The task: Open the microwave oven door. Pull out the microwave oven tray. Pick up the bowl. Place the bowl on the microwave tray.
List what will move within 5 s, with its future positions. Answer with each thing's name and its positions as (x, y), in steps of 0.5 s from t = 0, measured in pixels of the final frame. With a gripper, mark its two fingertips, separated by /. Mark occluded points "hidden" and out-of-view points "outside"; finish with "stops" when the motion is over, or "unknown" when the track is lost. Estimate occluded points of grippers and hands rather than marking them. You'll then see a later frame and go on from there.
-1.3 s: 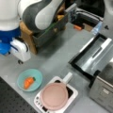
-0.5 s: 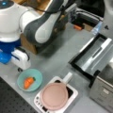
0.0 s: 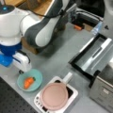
teal bowl: (30, 80) (30, 80) (30, 80) (30, 80) (30, 80) (30, 80) (30, 80) (29, 81) (28, 82) (31, 79) (35, 75)
orange toy carrot: (29, 82) (29, 82) (29, 82) (29, 82) (30, 83) (31, 83) (31, 83) (30, 84) (28, 84) (30, 83) (33, 80)
gripper: (9, 65)/(20, 72) (10, 66)/(21, 73) (11, 67)/(22, 73) (12, 69)/(22, 75) (12, 71)/(22, 77) (13, 73)/(24, 79) (15, 74)/(25, 80) (17, 76)/(24, 79) (21, 80)/(22, 80) (21, 80)/(22, 80) (26, 72)/(27, 72)

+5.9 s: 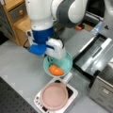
teal bowl: (58, 63) (68, 62) (76, 59) (86, 56) (96, 54) (102, 56) (104, 57) (106, 58) stops
orange toy carrot: (56, 70) (66, 69) (74, 66) (83, 63) (94, 61) (99, 63) (101, 64) (103, 65) (105, 61) (105, 59) (105, 58)
gripper: (49, 60)/(50, 61) (58, 59)/(59, 59) (65, 58)/(66, 58) (74, 53)/(75, 53) (86, 52)/(86, 52) (90, 54)/(91, 54) (92, 55)/(92, 55) (95, 57)/(95, 57) (94, 58)/(98, 59) (90, 57)/(102, 60) (93, 49)/(106, 52)

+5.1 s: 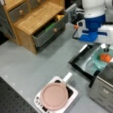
gripper: (92, 48)/(105, 51) (78, 49)/(90, 51) (71, 52)/(84, 54) (71, 55)/(84, 56) (71, 59)/(84, 59) (69, 57)/(81, 57) (69, 57)/(81, 57) (69, 60)/(81, 58) (69, 62)/(80, 60) (70, 64)/(80, 62) (73, 65)/(83, 61)

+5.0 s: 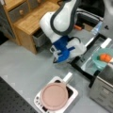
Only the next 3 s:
teal bowl: (106, 58) (107, 58) (109, 58) hidden hidden hidden hidden
orange toy carrot: (105, 58) (107, 57) (109, 57) hidden hidden hidden hidden
black-framed glass oven door: (95, 56) (97, 55) (99, 53) (104, 54) (108, 56) (111, 57) (111, 57)
silver oven tray: (105, 60) (106, 60) (107, 59) hidden hidden hidden hidden
gripper: (73, 65)/(83, 61) (78, 63)/(88, 59) (84, 58)/(93, 53) (93, 51)/(104, 47) (93, 53)/(105, 51) (98, 48)/(110, 47) (88, 33)/(103, 36)

